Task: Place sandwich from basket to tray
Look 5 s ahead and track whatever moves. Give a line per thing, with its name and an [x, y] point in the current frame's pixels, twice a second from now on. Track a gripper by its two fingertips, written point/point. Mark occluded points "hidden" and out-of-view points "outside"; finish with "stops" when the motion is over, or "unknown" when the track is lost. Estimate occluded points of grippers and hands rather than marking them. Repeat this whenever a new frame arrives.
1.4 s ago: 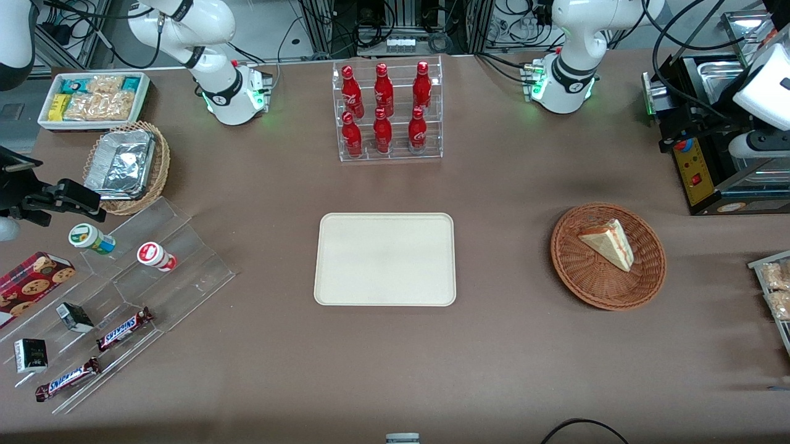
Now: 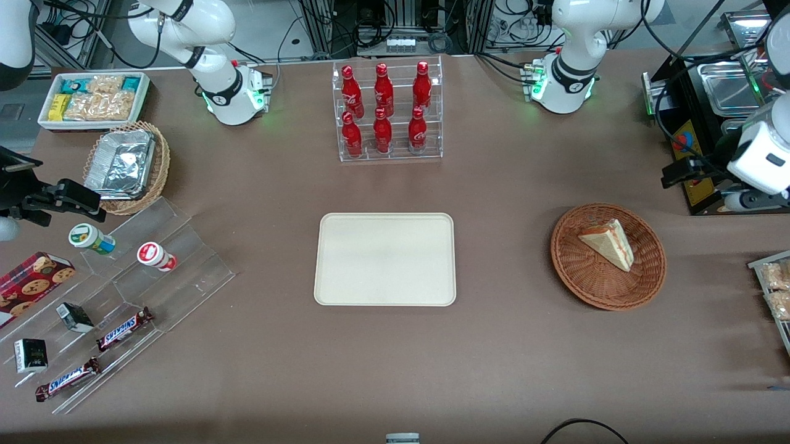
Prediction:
triangular sandwich: [609, 243] [609, 243] [609, 243] [609, 243] [609, 243] [609, 243] [597, 246] [575, 250] [511, 255] hidden hidden
gripper: [665, 184]/[712, 177] [655, 217]/[692, 203] [644, 238]/[669, 216] [618, 253]/[636, 227] [607, 252]/[625, 228] [601, 248]/[612, 235] [608, 251]/[617, 242] [572, 251]/[585, 245] [493, 253]/[506, 252] [430, 239]/[444, 240] [416, 252]/[428, 253]

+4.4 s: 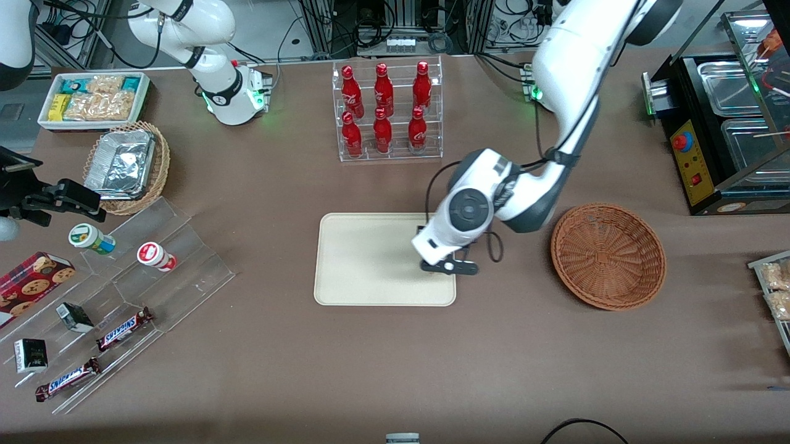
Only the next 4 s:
gripper: [437, 241]/[450, 242] [416, 250]/[428, 250] [416, 255]/[432, 256] [409, 264]/[443, 261] [470, 265]/[510, 256] [563, 242]/[608, 234] [629, 197]/[679, 191] [643, 164]/[696, 165] [647, 166]/[699, 167]

